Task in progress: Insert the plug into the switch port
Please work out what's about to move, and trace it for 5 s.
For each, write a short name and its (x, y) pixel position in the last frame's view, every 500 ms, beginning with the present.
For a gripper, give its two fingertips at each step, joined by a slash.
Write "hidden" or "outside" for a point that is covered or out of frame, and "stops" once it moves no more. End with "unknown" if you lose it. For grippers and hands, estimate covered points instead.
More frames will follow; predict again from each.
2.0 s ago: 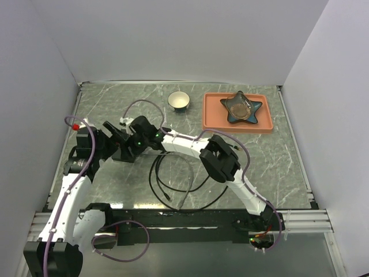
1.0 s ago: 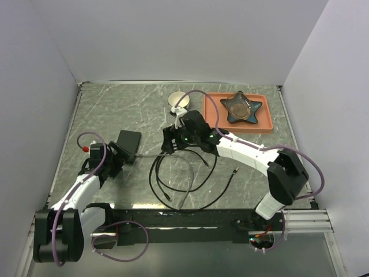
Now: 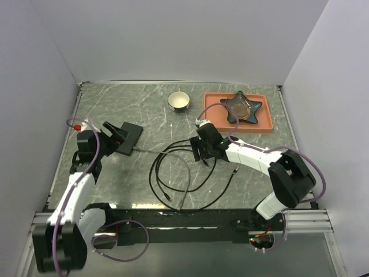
short black cable: (174, 162) (176, 157) (191, 133) (201, 121) (186, 141) (186, 154) (186, 154) (186, 153) (189, 151) (196, 148) (199, 146)
robot's left gripper: (117, 142)/(128, 132) (121, 148)/(132, 138) (121, 149)/(132, 139) (128, 145)/(138, 139) (139, 146)/(149, 142) (146, 154)/(156, 149) (161, 161)/(172, 159) (161, 165)/(168, 164) (169, 163)/(169, 163) (180, 152)/(180, 152) (180, 154)/(180, 154)
robot's right gripper: (196, 156)/(209, 152) (203, 158)/(203, 158) (220, 130)/(220, 130) (227, 134)/(227, 134) (210, 152)/(210, 152) (200, 153)/(217, 151) (197, 153)/(214, 151) (197, 154)/(214, 152) (186, 157)/(200, 154) (177, 151)/(187, 150) (179, 148)/(179, 148)

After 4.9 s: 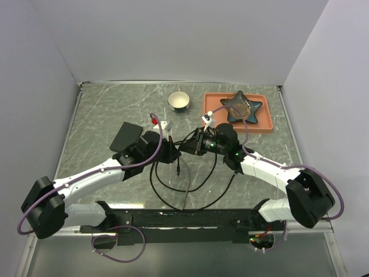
short black cable: (199, 147) (198, 145) (199, 147) (206, 142) (206, 142) (214, 138) (221, 135) (223, 134) (223, 134) (209, 129) (219, 140)
robot's left gripper: (180, 153)/(180, 153) (179, 153)/(179, 153) (182, 154)/(182, 154) (183, 150)/(183, 151) (183, 150)/(185, 151) (168, 144)/(183, 147) (178, 154)/(192, 159) (189, 155)/(195, 158) (192, 156)/(192, 157) (173, 150)/(173, 150) (184, 163)/(185, 164)
robot's right gripper: (179, 148)/(180, 148) (179, 147)/(179, 147) (180, 156)/(185, 154) (180, 164)/(183, 161) (179, 165)/(179, 165) (182, 156)/(182, 156) (191, 148)/(191, 148) (192, 149)/(192, 149) (190, 149)/(192, 149) (188, 154)/(200, 147) (188, 163)/(195, 148)

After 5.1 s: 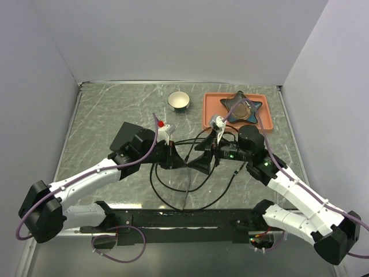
short black cable: (220, 142) (226, 153) (228, 159) (223, 177) (219, 181) (216, 179) (213, 176) (212, 175) (215, 172) (226, 145) (224, 149)
robot's left gripper: (186, 164)/(186, 165) (185, 172)/(185, 172) (181, 171)/(181, 171) (182, 170)/(182, 170) (172, 155)/(180, 159) (162, 151)/(171, 156) (165, 153)/(174, 158) (174, 158)/(178, 161) (178, 160)/(178, 161) (183, 157)/(183, 157) (187, 166)/(187, 166)
robot's right gripper: (187, 163)/(194, 148) (185, 171)/(189, 155) (185, 172)/(187, 156) (184, 166)/(184, 164) (181, 163)/(181, 163) (179, 157)/(179, 157) (180, 157)/(180, 157) (180, 157)/(181, 157) (181, 158)/(183, 159) (193, 140)/(205, 134) (189, 157)/(200, 145)

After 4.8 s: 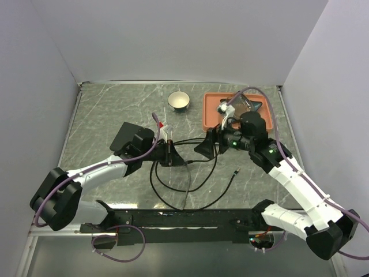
black network switch: (127, 138) (127, 138) (127, 138) (127, 138) (127, 138) (127, 138) (127, 138) (127, 138) (127, 138) (131, 139) (136, 140)
short black cable: (224, 145) (223, 156) (223, 159) (223, 161) (222, 162) (217, 166) (212, 170) (202, 160) (196, 153) (194, 150) (191, 148)
robot's left gripper: (186, 164)/(186, 164) (187, 167)/(187, 167) (185, 167)/(185, 167) (184, 167)/(184, 167) (184, 167)/(184, 167) (166, 155)/(173, 153) (133, 142)/(146, 136) (115, 142)/(128, 133) (114, 137)/(123, 130) (121, 134)/(128, 129) (127, 136)/(135, 131)
robot's right gripper: (194, 149)/(206, 139) (185, 168)/(193, 157) (185, 171)/(192, 161) (187, 170)/(192, 164) (188, 169)/(191, 166) (188, 165)/(189, 163) (184, 164)/(186, 163) (167, 152)/(168, 150) (157, 145)/(159, 143) stops

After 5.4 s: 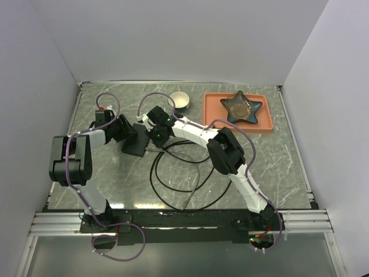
black network switch: (137, 140) (137, 140) (137, 140) (137, 140) (137, 140) (138, 140) (139, 140) (140, 141) (141, 143) (138, 147) (140, 147)
gray network cable: (181, 167) (181, 167) (182, 167) (182, 167) (182, 167) (182, 168) (182, 168) (183, 169) (184, 170) (184, 173) (186, 175)
robot's left gripper: (128, 136)/(136, 131) (130, 136)/(137, 131) (130, 135)/(138, 131) (130, 135)/(139, 130) (131, 135)/(139, 130) (134, 133)/(142, 129) (135, 133)/(141, 131) (138, 134)/(143, 132) (137, 136)/(144, 134) (127, 138)/(140, 132) (114, 127)/(129, 120)
robot's right gripper: (157, 146)/(158, 145) (156, 147)/(157, 146) (155, 147)/(156, 146) (154, 149)/(155, 147) (154, 149)/(155, 148) (153, 149)/(154, 148) (153, 149)/(154, 148) (154, 150)/(155, 148) (155, 151)/(156, 150) (151, 156)/(155, 151) (154, 146)/(169, 135)

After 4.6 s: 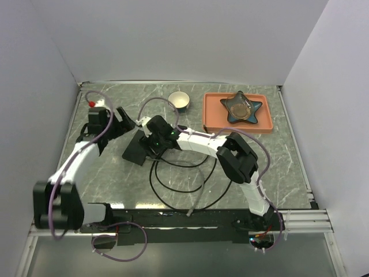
long black cable with green-trimmed plugs: (188, 175) (188, 175) (188, 175) (188, 175) (188, 175) (189, 174) (216, 157) (227, 160) (227, 167) (227, 174) (229, 179)
gray network cable: (184, 174) (186, 176) (187, 176) (187, 176) (187, 177) (189, 177) (186, 166) (187, 170) (187, 176) (187, 181) (187, 181)
robot's left gripper: (119, 131)/(135, 123) (121, 142)/(133, 135) (127, 154)/(138, 146) (128, 156)/(139, 147) (128, 156)/(140, 148) (128, 157)/(140, 148) (129, 157)/(140, 148) (129, 157)/(140, 148) (129, 157)/(141, 149) (131, 156)/(142, 149) (140, 155)/(149, 151)
robot's right gripper: (148, 155)/(157, 146) (164, 147)/(180, 137) (205, 157)/(225, 156) (226, 161)/(242, 168) (230, 173)/(237, 176) (238, 168)/(238, 168) (286, 89)/(286, 89) (299, 32)/(299, 32) (268, 27)/(268, 27) (179, 149)/(179, 149) (171, 161)/(171, 161)

